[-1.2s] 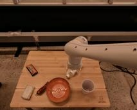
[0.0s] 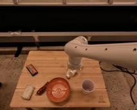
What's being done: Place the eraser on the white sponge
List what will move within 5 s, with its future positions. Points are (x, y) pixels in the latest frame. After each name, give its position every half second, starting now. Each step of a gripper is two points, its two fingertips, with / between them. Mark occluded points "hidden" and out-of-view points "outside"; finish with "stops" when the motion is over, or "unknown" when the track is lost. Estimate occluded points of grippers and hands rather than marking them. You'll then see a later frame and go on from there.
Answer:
robot's right gripper: (66, 73)/(80, 73) (66, 73)/(80, 73) (66, 73)/(80, 73) (62, 72)/(75, 72) (47, 71)/(59, 68) (32, 72)/(45, 67) (20, 75)/(32, 69) (18, 78)/(28, 70) stops

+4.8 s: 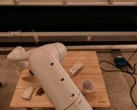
black and orange eraser: (32, 70) (32, 70) (32, 69) (32, 69) (32, 70) (32, 70) (30, 75) (27, 85) (28, 91) stops
robot's right gripper: (18, 77)/(29, 70) (20, 76)/(30, 69) (22, 74)/(32, 66) (24, 73)/(33, 65) (27, 72)/(35, 65) (30, 71)/(33, 68) (28, 74)/(29, 74) (22, 87)/(22, 86) (24, 93)/(25, 92) (23, 94)/(26, 90) (20, 98)/(29, 85)

